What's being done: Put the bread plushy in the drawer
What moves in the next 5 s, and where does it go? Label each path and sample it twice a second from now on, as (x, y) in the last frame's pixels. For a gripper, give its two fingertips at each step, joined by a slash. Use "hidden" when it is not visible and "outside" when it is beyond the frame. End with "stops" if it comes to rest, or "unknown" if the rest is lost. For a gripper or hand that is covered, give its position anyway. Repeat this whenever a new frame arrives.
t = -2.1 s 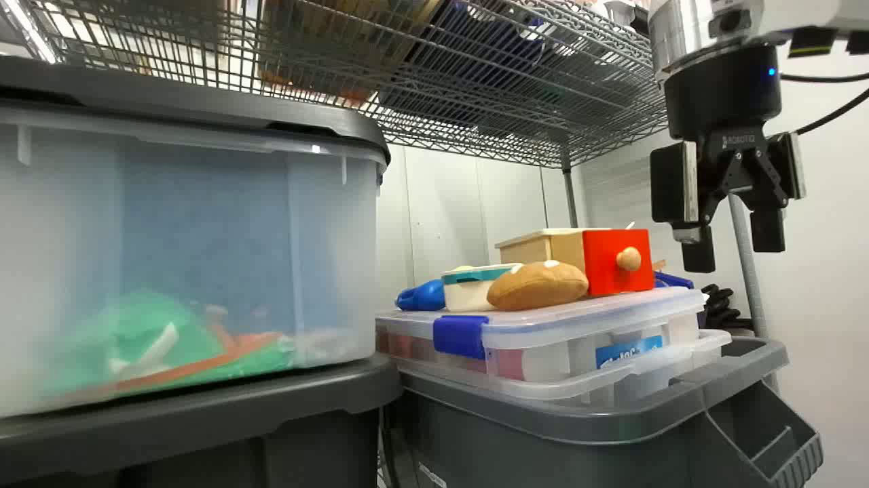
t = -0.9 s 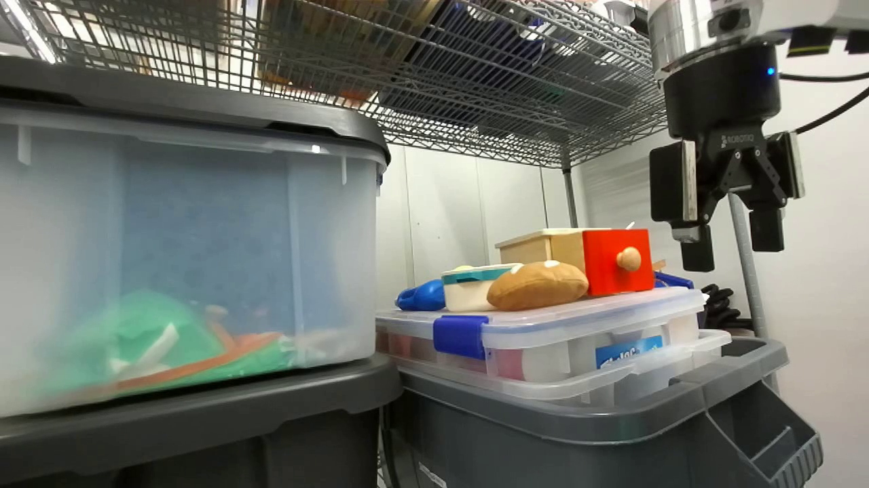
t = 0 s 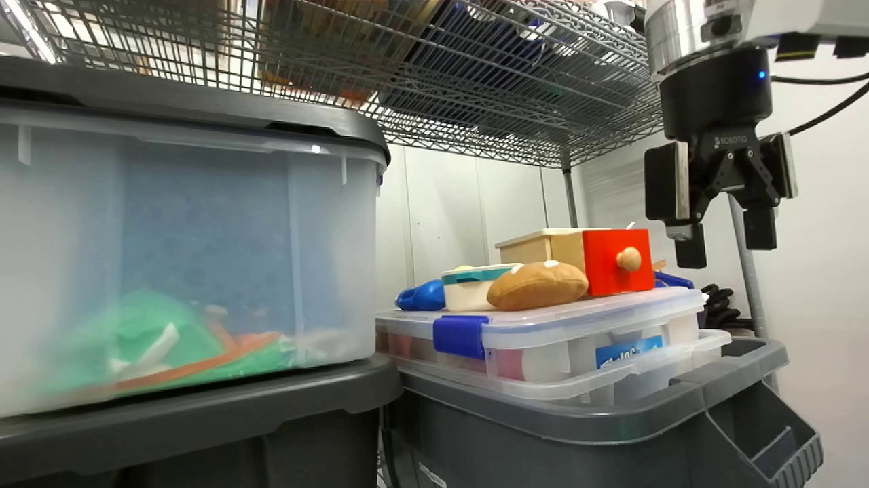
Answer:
gripper: (757, 250)/(694, 267) (751, 241)/(688, 256) (724, 252)/(666, 264) (656, 246)/(601, 255) (595, 232)/(544, 238) (561, 246)/(512, 252) (551, 244)/(501, 250) (553, 253)/(504, 260) (557, 267)/(515, 274) (541, 271)/(526, 274) (532, 271)/(531, 272)

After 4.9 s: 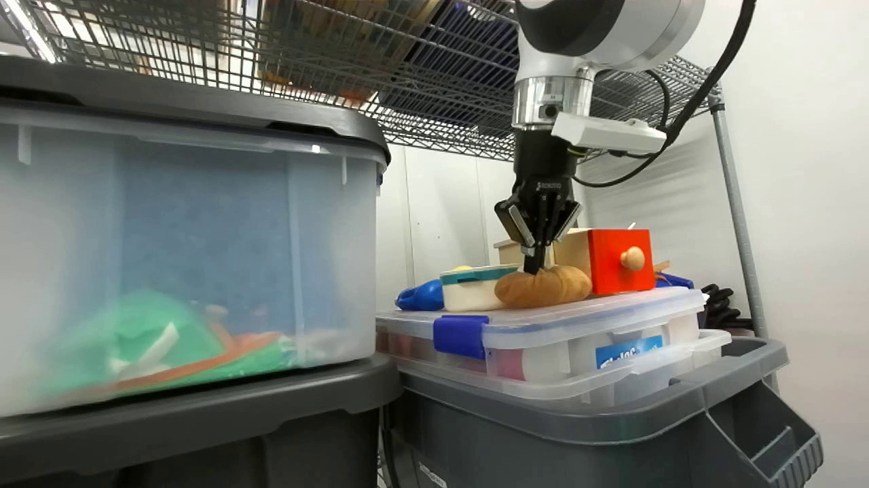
brown bread plushy: (543, 287) (542, 286) (541, 267) (541, 244) (540, 221) (535, 197) (539, 180) (549, 181) (571, 188) (585, 196) (582, 205)
gripper: (532, 272)/(531, 272) (532, 270)/(531, 271) (531, 251)/(530, 251) (536, 224)/(535, 225) (535, 200)/(534, 200) (529, 176)/(527, 176) (534, 159)/(533, 159) (543, 159)/(542, 159) (567, 163)/(566, 163) (582, 178)/(581, 178) (577, 186)/(575, 186)

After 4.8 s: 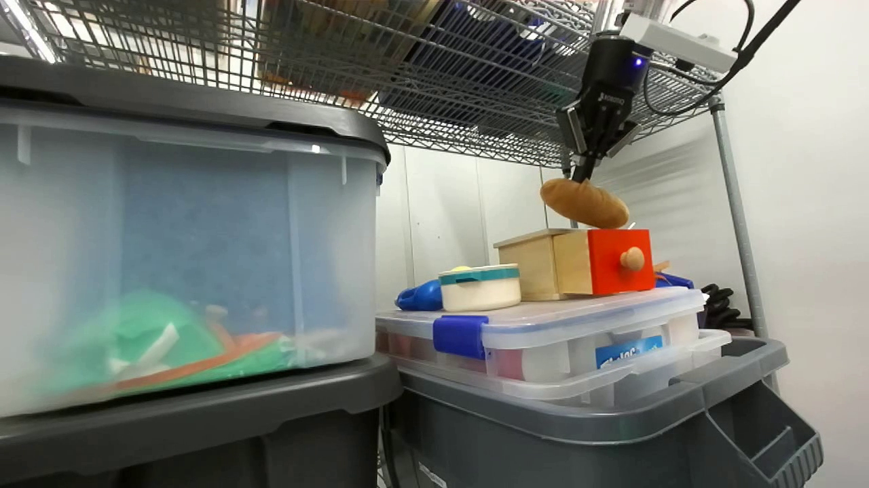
brown bread plushy: (585, 203) (576, 208) (580, 211) (585, 213) (589, 216) (582, 215) (575, 214) (570, 213) (580, 213) stops
gripper: (580, 184)/(579, 184) (573, 190)/(572, 190) (582, 190)/(581, 190) (588, 195)/(587, 194) (584, 199)/(583, 199) (579, 199)/(578, 199) (563, 197)/(562, 196) (566, 196)/(565, 196) (578, 197)/(577, 196) (591, 199)/(572, 193) (605, 196)/(563, 180)

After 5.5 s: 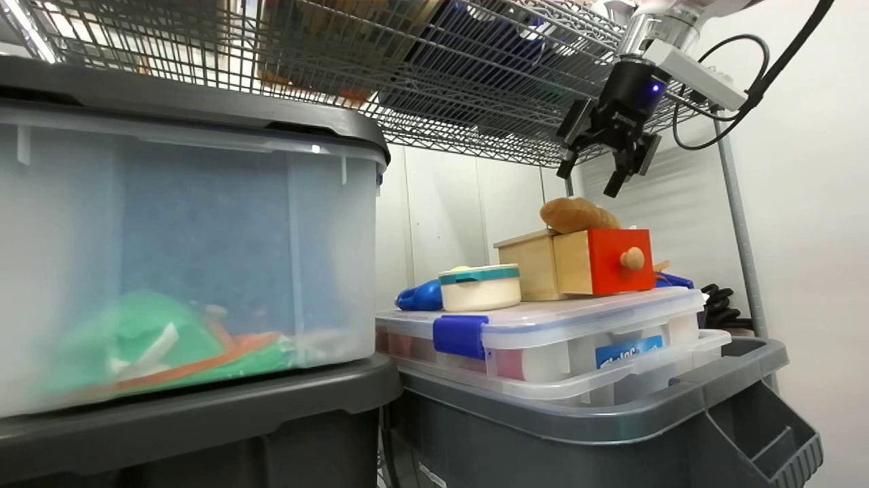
gripper: (607, 196)/(563, 180) (608, 199)/(564, 183) (614, 213)/(570, 197) (622, 217)/(577, 202) (621, 217)/(577, 202) (606, 219)/(585, 212) (595, 216)/(594, 215) (594, 215)/(593, 215) (589, 211)/(588, 210) (581, 203)/(580, 202) (575, 201)/(574, 200)

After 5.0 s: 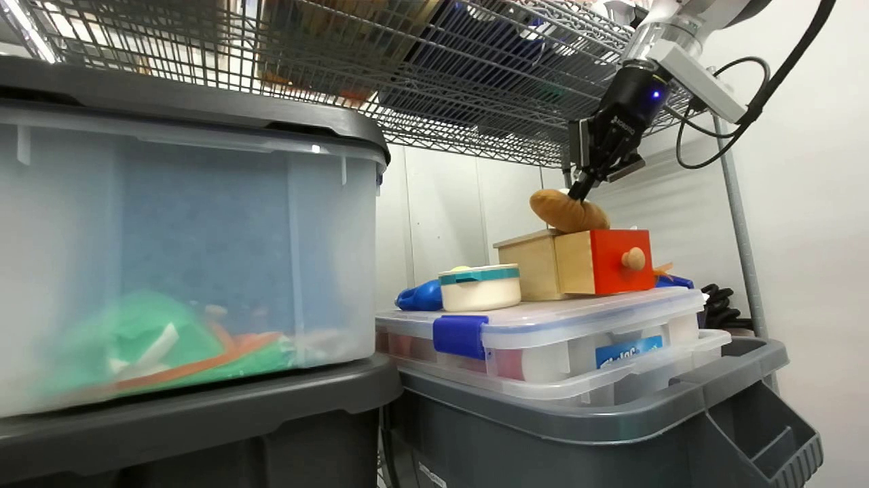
gripper: (575, 201)/(574, 200) (583, 202)/(582, 201) (594, 203)/(593, 203) (589, 210)/(588, 210) (592, 213)/(583, 207) (606, 216)/(573, 194) (612, 212)/(570, 183) (607, 206)/(565, 176) (578, 196)/(538, 164) (542, 197)/(501, 164) (540, 198)/(499, 165)

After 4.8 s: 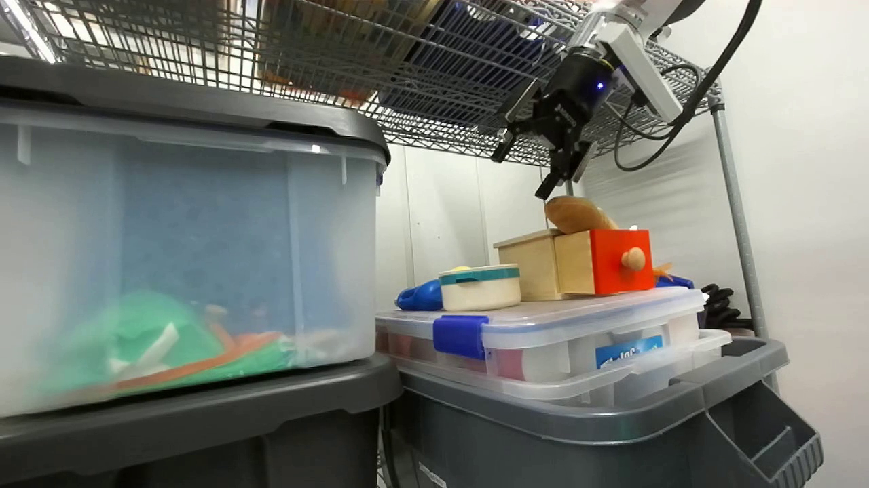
gripper: (539, 197)/(498, 164) (547, 202)/(507, 170) (560, 206)/(520, 176) (560, 206)/(520, 176) (546, 206)/(505, 176) (530, 208)/(486, 179) (554, 213)/(505, 192) (598, 192)/(546, 176) (655, 186)/(599, 185) (694, 202)/(637, 207) (708, 176)/(649, 178)

